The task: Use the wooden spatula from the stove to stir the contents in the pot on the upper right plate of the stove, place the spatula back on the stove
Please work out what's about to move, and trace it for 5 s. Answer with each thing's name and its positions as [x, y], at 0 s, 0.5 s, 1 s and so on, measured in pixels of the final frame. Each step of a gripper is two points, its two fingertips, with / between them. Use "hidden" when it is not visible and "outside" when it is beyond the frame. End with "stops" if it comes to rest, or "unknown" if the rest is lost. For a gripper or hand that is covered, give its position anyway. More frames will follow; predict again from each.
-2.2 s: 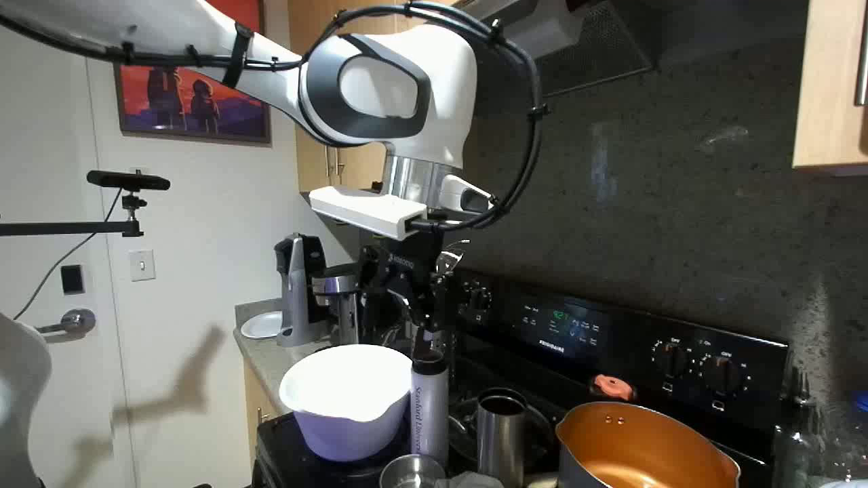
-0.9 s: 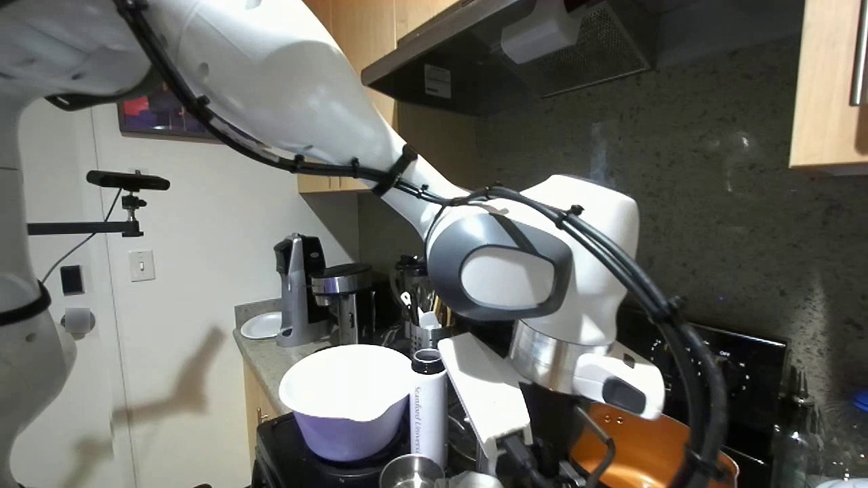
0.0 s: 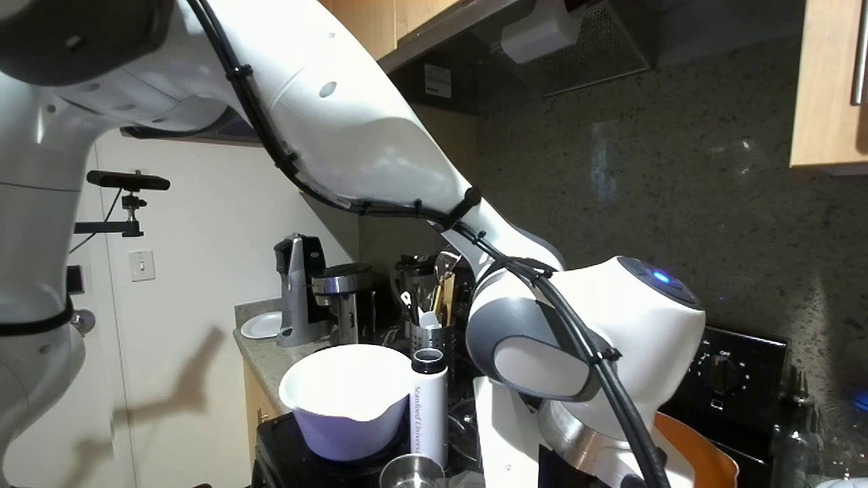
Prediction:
wooden spatula: hidden hidden hidden hidden hidden [526, 405] [529, 355] [548, 307] [590, 308] [631, 357] [633, 430]
gripper: outside outside outside outside/[539, 478] [529, 426]/[527, 416] [521, 378]/[517, 370] [524, 333]/[521, 326] [537, 275]/[533, 269] [575, 263]/[569, 258] [615, 311]/[608, 306] [620, 398]/[613, 391]

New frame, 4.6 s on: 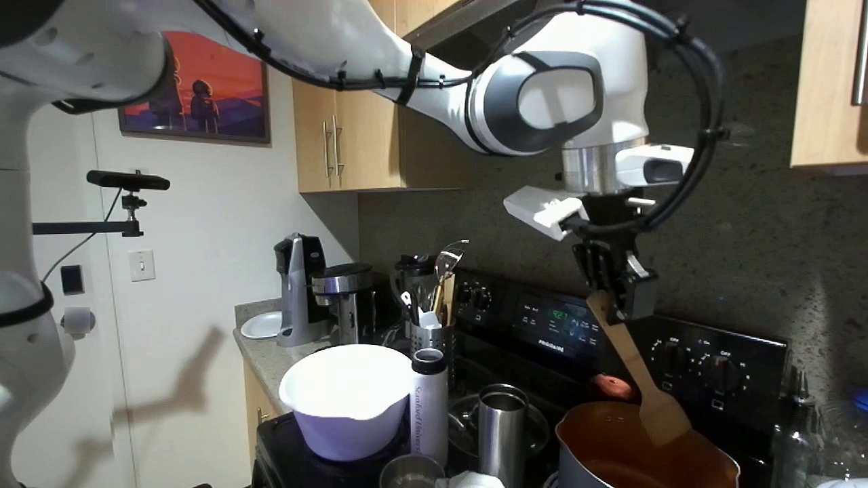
wooden spatula: [639, 369] [631, 440] [614, 432] [618, 425] [646, 424] [636, 430] [589, 431] [598, 398] [636, 411] [648, 435] [595, 445]
copper-lined pot: [647, 462] [647, 462] [647, 462] [650, 462] [656, 461] stops
gripper: [619, 327]/[612, 321] [617, 412]/[611, 404] [592, 409]/[587, 402] [593, 385]/[589, 377] [627, 376]/[622, 370] [607, 393]/[602, 388] [559, 387]/[554, 382] [568, 364]/[565, 358] [601, 372]/[597, 366] [612, 390]/[606, 385] [557, 413]/[552, 409]

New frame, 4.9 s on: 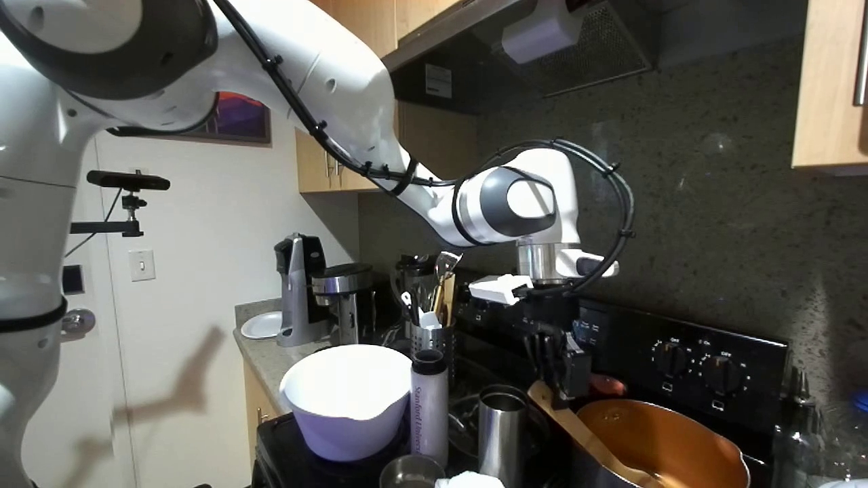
wooden spatula: [597, 446] [584, 436] [597, 410] [598, 380] [551, 351] [526, 348] [513, 373] [500, 398] [499, 416] [519, 427] [547, 432]
gripper: [564, 413]/[558, 409] [542, 405]/[537, 400] [573, 382]/[569, 376] [560, 357]/[555, 352] [517, 317]/[511, 312] [504, 317]/[498, 312] [511, 361]/[505, 354] [482, 379]/[476, 371] [478, 395]/[472, 386] [503, 423]/[498, 413] [527, 425]/[520, 416]

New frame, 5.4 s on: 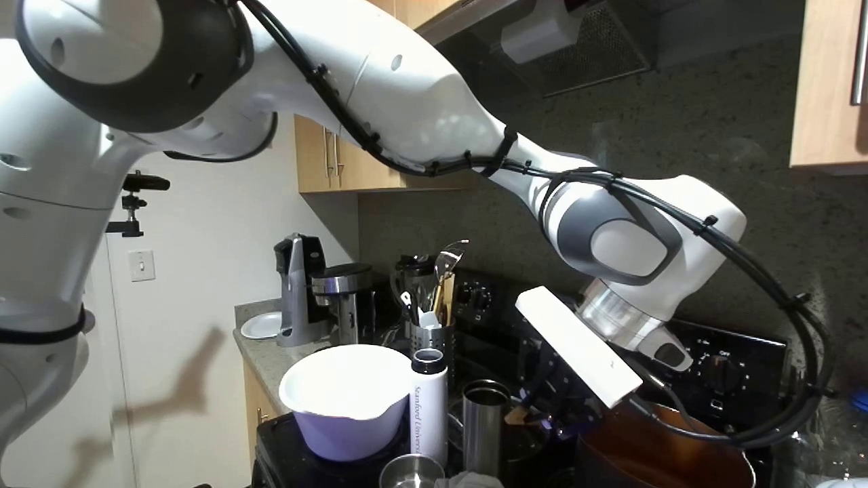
wooden spatula: [549, 432] [561, 437] [567, 439] [567, 440] [567, 443] [562, 452] [554, 464] [551, 470] stops
gripper: [529, 425]/[522, 416] [543, 430]/[535, 421] [551, 432]/[543, 423] [550, 434]/[542, 425] [550, 436]/[542, 427] [547, 446]/[539, 437] [532, 465]/[525, 456] [537, 471]/[530, 462] outside/[524, 457] outside/[520, 442] [577, 461]/[524, 419]

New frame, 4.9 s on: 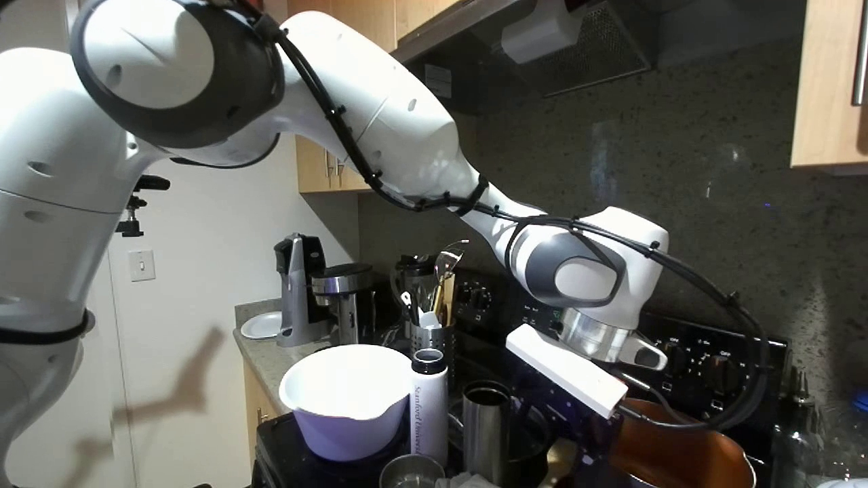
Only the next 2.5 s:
gripper: [575, 470]/[523, 427] [577, 449]/[523, 407] [570, 452]/[513, 403] [538, 431]/[483, 382] [510, 419]/[457, 371] [508, 420]/[455, 372]

